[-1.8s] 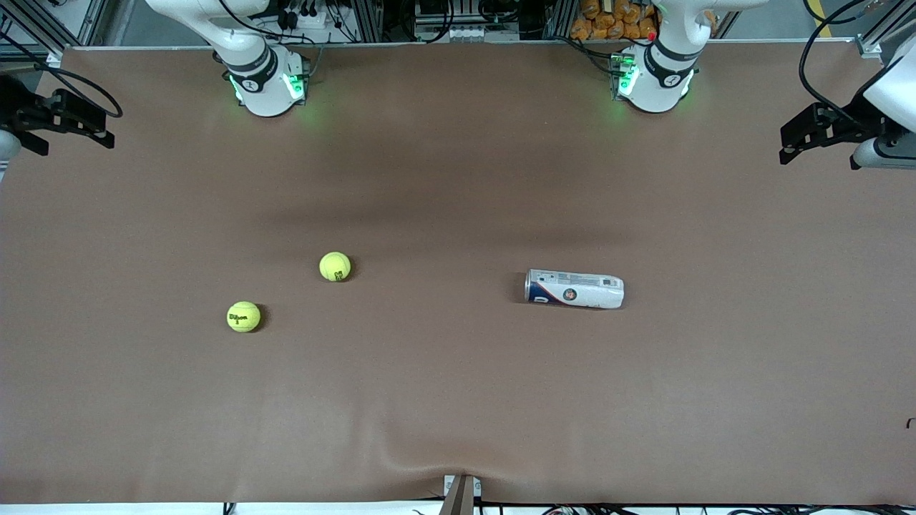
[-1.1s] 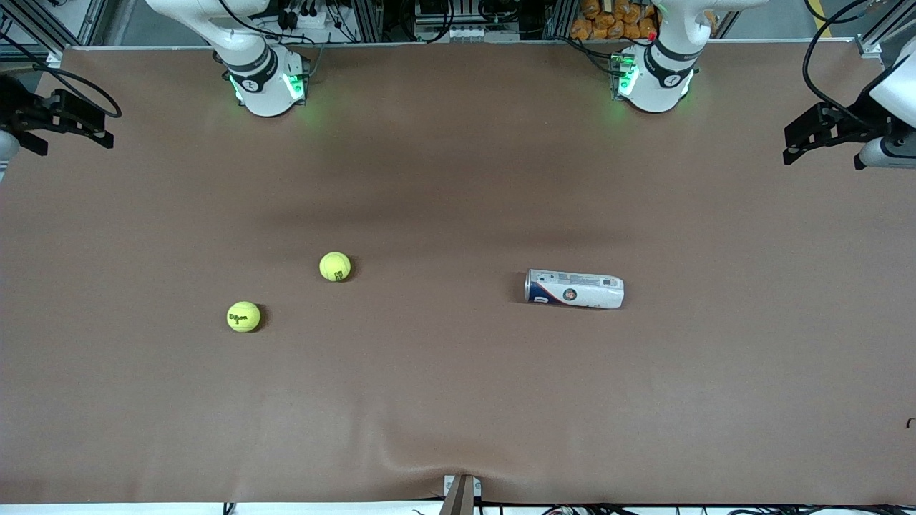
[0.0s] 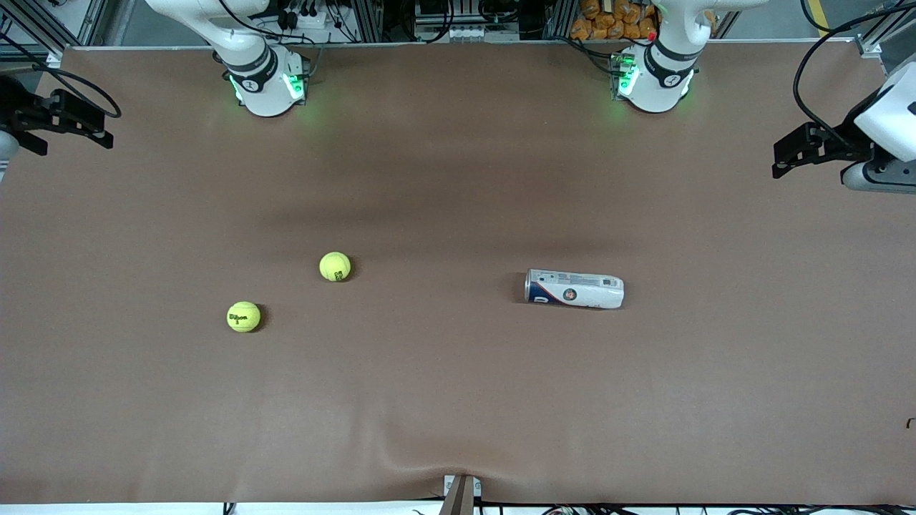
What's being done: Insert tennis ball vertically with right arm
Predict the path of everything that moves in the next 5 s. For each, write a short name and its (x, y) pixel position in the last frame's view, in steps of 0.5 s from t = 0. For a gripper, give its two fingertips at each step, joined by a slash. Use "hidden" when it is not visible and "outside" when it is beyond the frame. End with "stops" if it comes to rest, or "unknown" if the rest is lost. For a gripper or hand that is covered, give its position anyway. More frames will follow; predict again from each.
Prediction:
robot's left gripper: (776, 174)/(840, 178) (768, 174)/(831, 179) (762, 179)/(824, 184) (727, 194)/(786, 203) (688, 203)/(744, 215) (629, 208)/(679, 226) (609, 221)/(651, 245) (602, 231)/(635, 264) (605, 243)/(632, 279) (602, 243)/(619, 282) (595, 244)/(603, 284)

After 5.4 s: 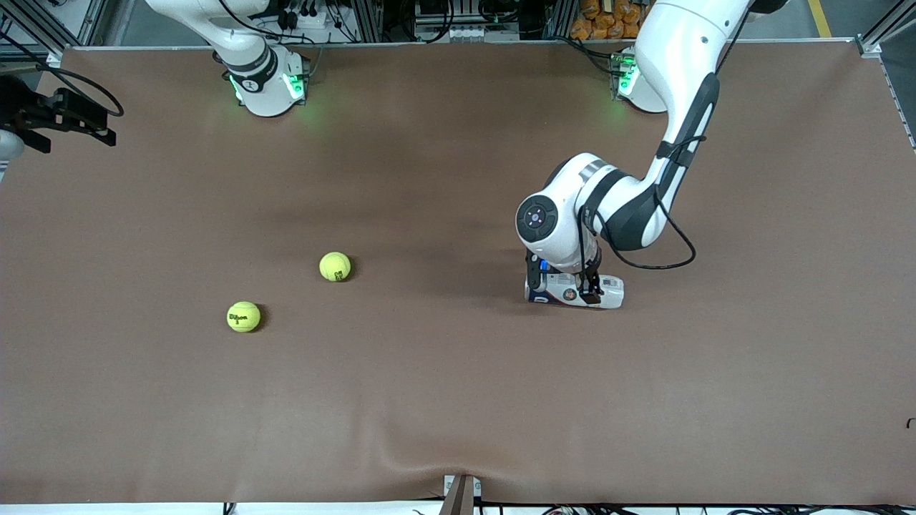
white and blue tennis ball can: (574, 289) (574, 289) (574, 289) (574, 289) (574, 289) (574, 289) (574, 289) (573, 290) (571, 291) (545, 294) (495, 298)
robot's left gripper: (596, 253)/(600, 292) (593, 261)/(594, 299) (591, 266)/(590, 304) (588, 270)/(587, 307) (589, 273)/(589, 309) (590, 274)/(590, 310) (591, 280)/(591, 309) (590, 280)/(590, 309) (588, 281)/(589, 309) (563, 285)/(565, 314) (510, 288)/(513, 317)

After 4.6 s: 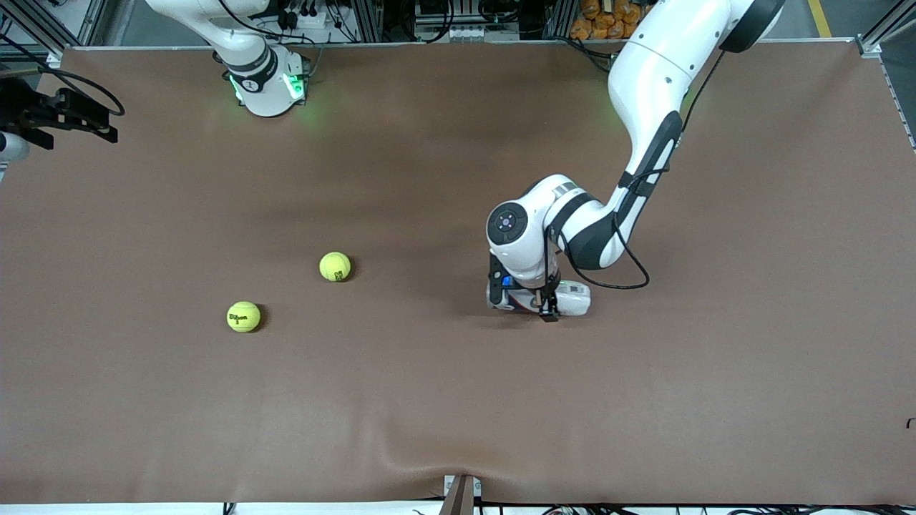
white and blue tennis ball can: (538, 295) (483, 299) (439, 297) (407, 291) (395, 286) (401, 285) (407, 284) (412, 284) stops
yellow tennis ball: (243, 316) (243, 316) (243, 316) (243, 316) (243, 316) (243, 316) (243, 316) (243, 316) (241, 315) (256, 310) (322, 289)
robot's left gripper: (554, 285)/(556, 313) (498, 292)/(501, 321) (449, 298)/(457, 326) (410, 295)/(421, 321) (391, 293)/(405, 318) (394, 292)/(410, 315) (399, 286)/(416, 309) (405, 287)/(422, 308) stops
robot's right gripper: (55, 143)/(114, 136) (56, 144)/(115, 137) (75, 169)/(131, 164) (111, 235)/(160, 231) (128, 269)/(174, 268) (158, 297)/(201, 301) (191, 310)/(231, 316) (217, 310)/(255, 317) (226, 312)/(258, 317) (225, 305)/(251, 311) (305, 280)/(327, 298)

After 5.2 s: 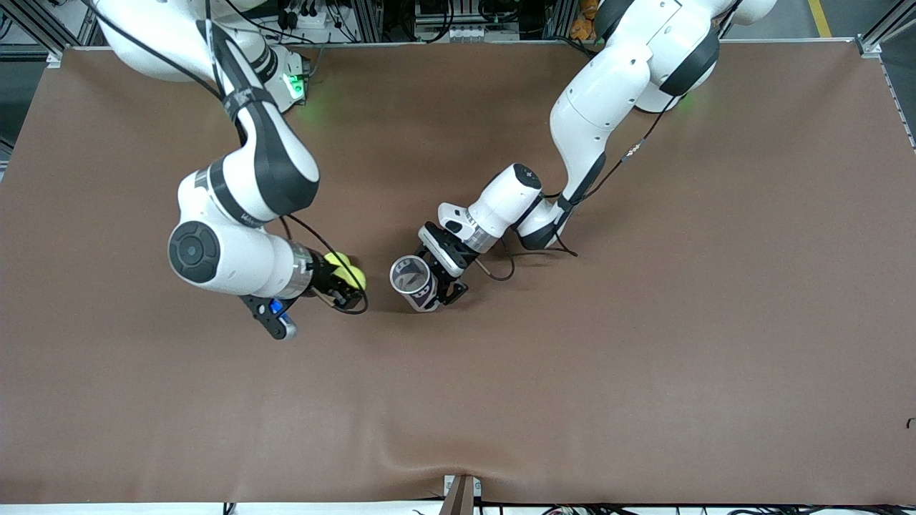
yellow tennis ball: (349, 280) (397, 260) (411, 264) (415, 273) (417, 280) stops
yellow tennis ball: (335, 266) hidden hidden hidden hidden hidden (335, 266) (334, 267) (334, 269) (344, 264) (359, 257)
robot's right gripper: (337, 272)/(357, 292) (388, 251)/(408, 274) (401, 254)/(420, 276) (397, 254)/(424, 286) (338, 250)/(368, 283) (262, 261)/(294, 289) (294, 256)/(325, 279) (313, 253)/(343, 274) (328, 254)/(351, 269) (304, 250)/(326, 266) (345, 240)/(363, 264)

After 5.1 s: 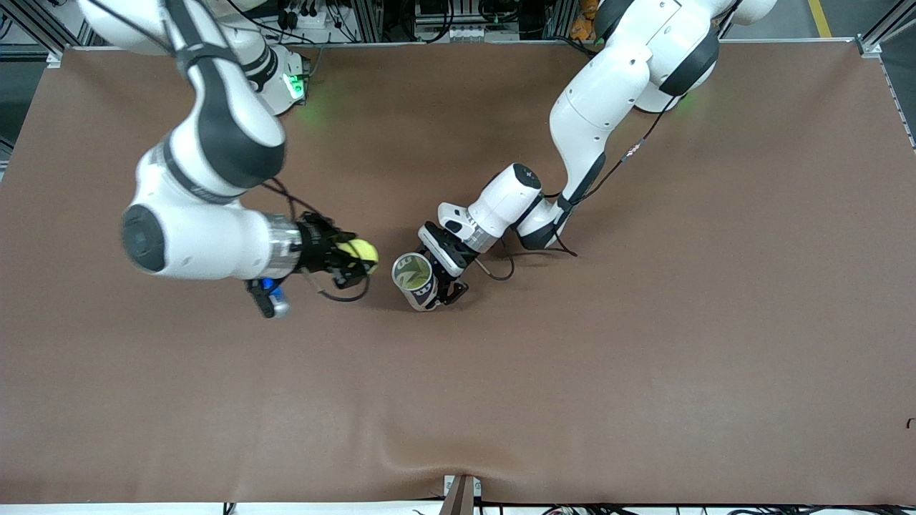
yellow tennis ball: (361, 256) (399, 264) (413, 269) (415, 272) stops
robot's left gripper: (407, 284)/(426, 308) (407, 284)/(426, 308) (407, 284)/(426, 308) (407, 284)/(426, 308) (407, 283)/(427, 308) (412, 276)/(435, 305) (429, 270)/(452, 298) (466, 284)/(492, 310) (509, 301)/(540, 326) (554, 311)/(591, 335) (580, 315)/(620, 338)
robot's right gripper: (355, 239)/(372, 264) (407, 251)/(423, 275) (401, 247)/(424, 284) (367, 245)/(392, 284) (305, 268)/(341, 297) (221, 269)/(267, 279) (168, 251)/(218, 253) (142, 206)/(194, 204) (87, 184)/(146, 182) (72, 165)/(132, 165) (35, 140)/(100, 137)

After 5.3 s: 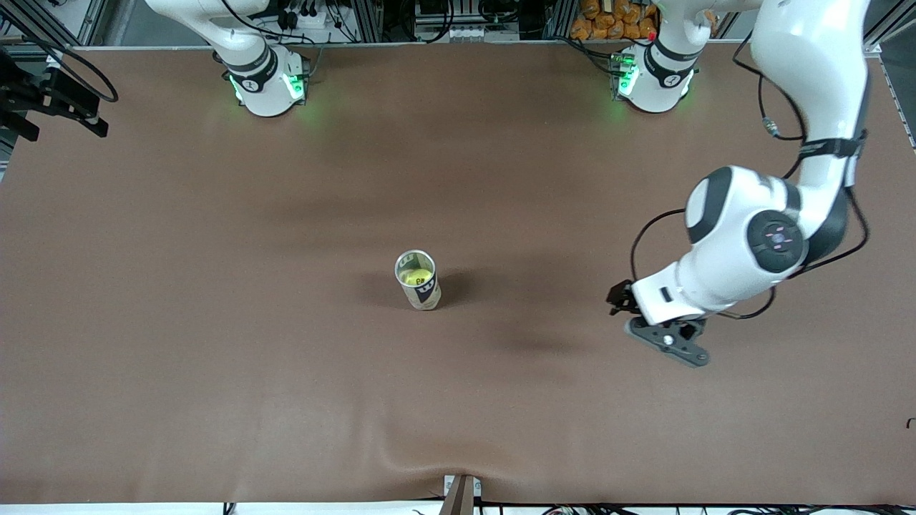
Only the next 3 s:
robot's left gripper: (615, 313)/(659, 335) (663, 294)/(712, 313) (688, 258)/(744, 272) (707, 216)/(768, 229) (752, 202)/(816, 210) (773, 158)/(840, 163) (779, 145)/(846, 150)

